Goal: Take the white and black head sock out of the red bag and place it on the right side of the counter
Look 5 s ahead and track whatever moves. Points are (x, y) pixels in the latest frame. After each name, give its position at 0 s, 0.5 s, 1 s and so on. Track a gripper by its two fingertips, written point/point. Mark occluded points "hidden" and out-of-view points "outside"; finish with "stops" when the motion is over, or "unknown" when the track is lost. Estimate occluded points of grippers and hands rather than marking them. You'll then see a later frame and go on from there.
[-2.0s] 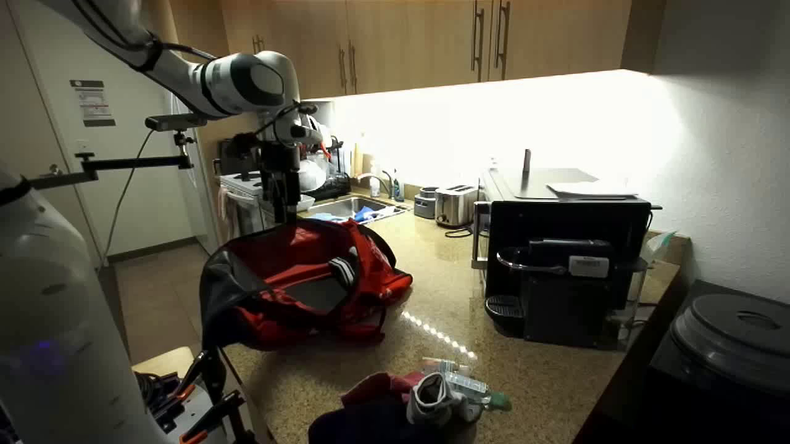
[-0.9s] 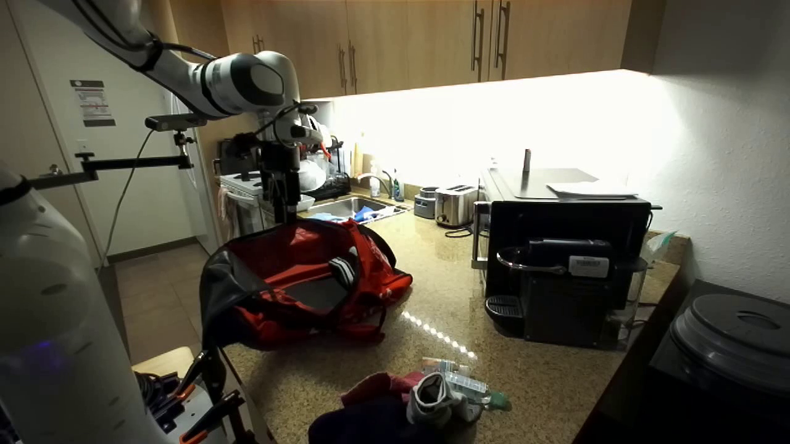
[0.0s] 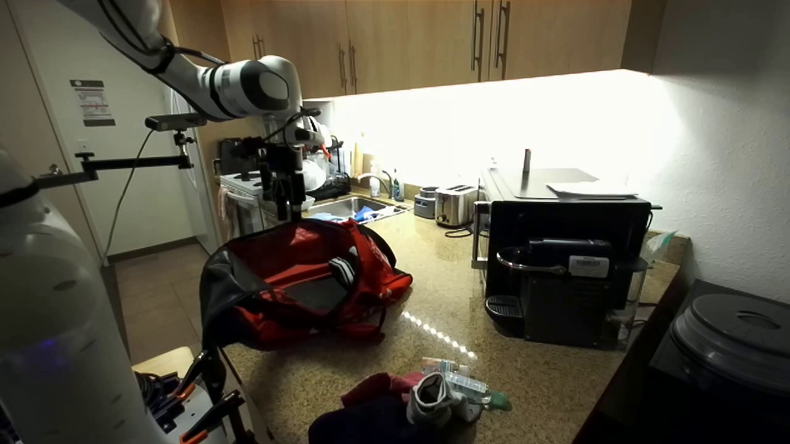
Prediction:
gripper: (296, 222)/(284, 221) (306, 224)/(292, 221) (318, 231)/(302, 228) (329, 236)/(313, 233) (341, 244)/(325, 240) (352, 252)/(337, 246) (358, 251)/(346, 243) (347, 261)/(336, 252) (345, 263)/(335, 253) (349, 270)/(338, 259) (354, 276)/(344, 264)

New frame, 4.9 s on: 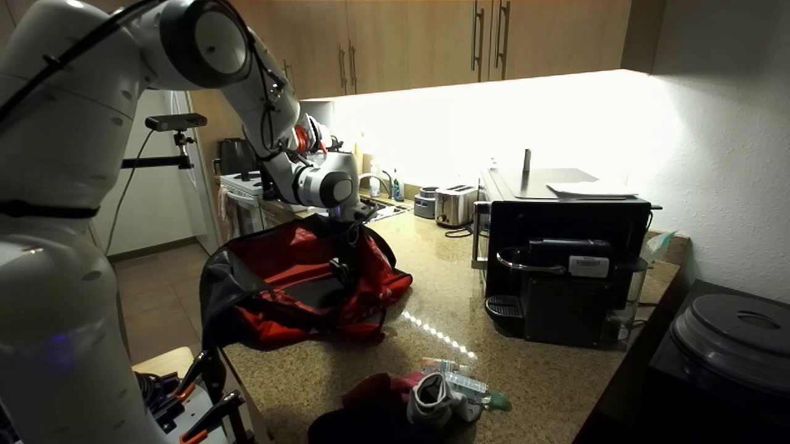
white and black beanie: (347, 270) (348, 269) (348, 269) (348, 269) (348, 271) (348, 271) (338, 267) (328, 261) (320, 238) (326, 225) (347, 222)
gripper: (353, 277)/(343, 265) (359, 266)/(351, 257) (360, 264)/(353, 256) (360, 268)/(349, 257) (359, 276)/(351, 268) (356, 273)/(354, 271) (347, 270)/(346, 269) (323, 243)/(322, 243) (311, 218)/(310, 218) (316, 205)/(315, 205) (335, 200)/(334, 200)

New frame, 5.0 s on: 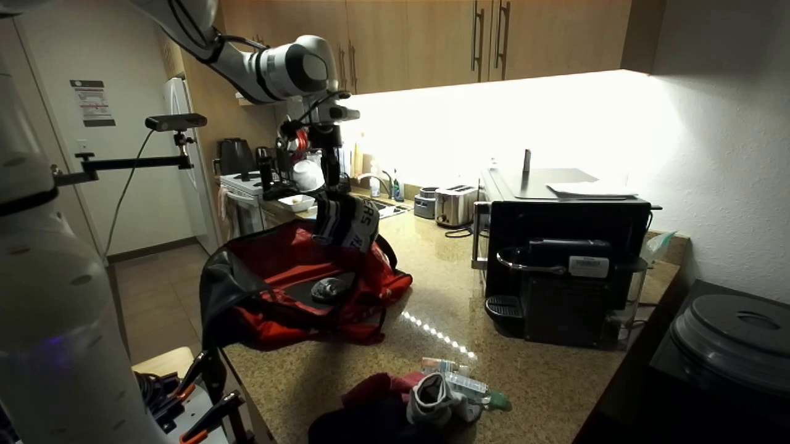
white and black beanie: (347, 222) (361, 225) (364, 228) (366, 231) (370, 232) (374, 234) (378, 236) (383, 237) (394, 241) (409, 247) (425, 253)
gripper: (335, 200)/(334, 200) (348, 203)/(348, 203) (353, 205)/(353, 205) (355, 205)/(354, 205) (363, 207)/(362, 207) (366, 209)/(365, 209) (366, 210)/(365, 209) (367, 210)/(366, 210) (383, 213)/(382, 213) (406, 219)/(406, 219) (415, 223)/(414, 223)

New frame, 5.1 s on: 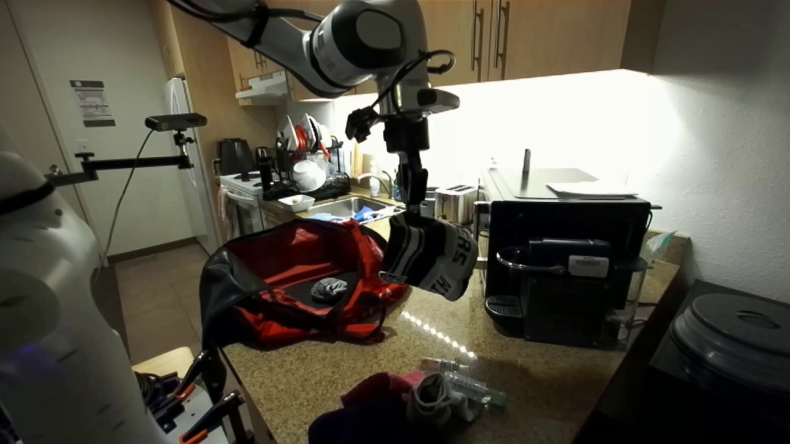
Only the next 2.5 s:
white and black beanie: (430, 254) (425, 290) (420, 325) (417, 349) stops
gripper: (415, 226)/(414, 225) (420, 231)/(414, 228) (420, 223)/(408, 219) (407, 214)/(395, 212) (390, 206)/(376, 202) (381, 200)/(362, 197)

